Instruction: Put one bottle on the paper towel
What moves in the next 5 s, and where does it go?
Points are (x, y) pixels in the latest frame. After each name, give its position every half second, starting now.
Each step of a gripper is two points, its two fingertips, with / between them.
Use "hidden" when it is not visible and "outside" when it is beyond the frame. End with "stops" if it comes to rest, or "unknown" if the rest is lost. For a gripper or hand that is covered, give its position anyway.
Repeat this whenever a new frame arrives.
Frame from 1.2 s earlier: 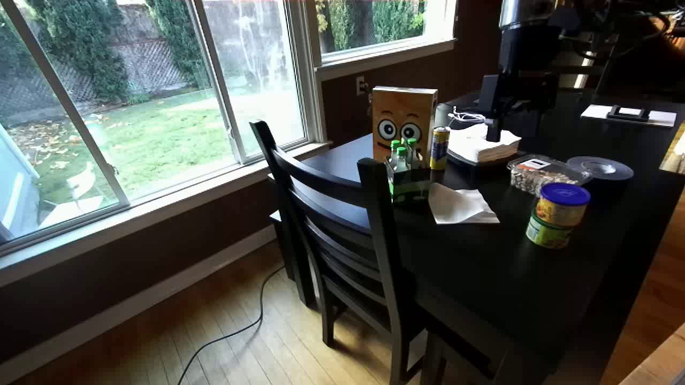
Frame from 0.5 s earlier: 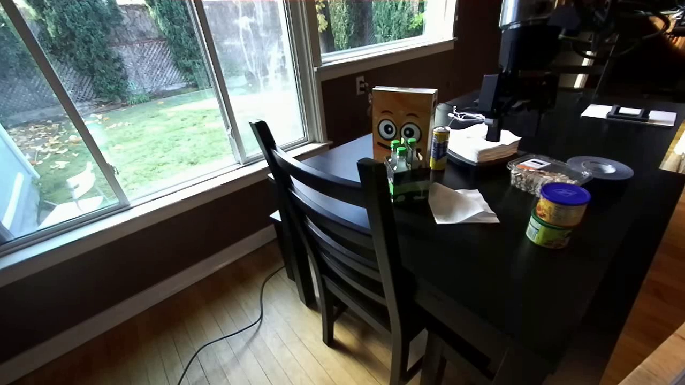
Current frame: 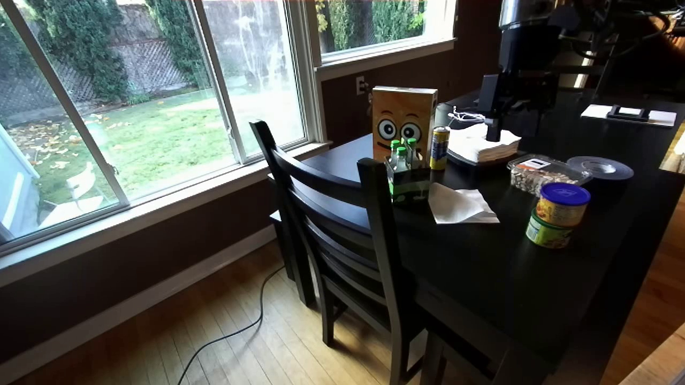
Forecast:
pale bottle with green cap: hidden hidden hidden hidden hidden hidden hidden hidden hidden (416, 169) (446, 150)
gripper: (530, 136)/(495, 141) (488, 146)/(459, 158) (440, 138)/(416, 152) (420, 150)/(397, 164) (402, 163)/(382, 177) (388, 170)/(378, 177) (386, 169)/(378, 175) (384, 167)/(374, 176) (388, 168)/(382, 173) (420, 137)/(412, 142) (457, 115)/(448, 118)

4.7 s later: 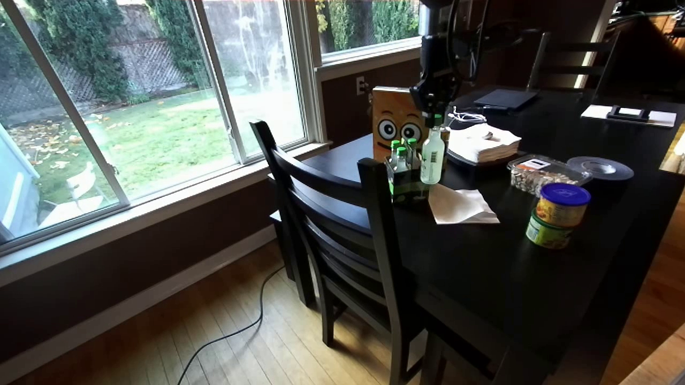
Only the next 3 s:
pale bottle with green cap: (432, 153) (458, 147) (473, 161) (467, 174) (461, 181) stops
gripper: (438, 123)/(430, 127) (471, 114)/(461, 117) (486, 131)/(476, 133) (479, 147)/(470, 149) (471, 157)/(462, 159) (470, 155)/(456, 158) (469, 142)/(440, 148)

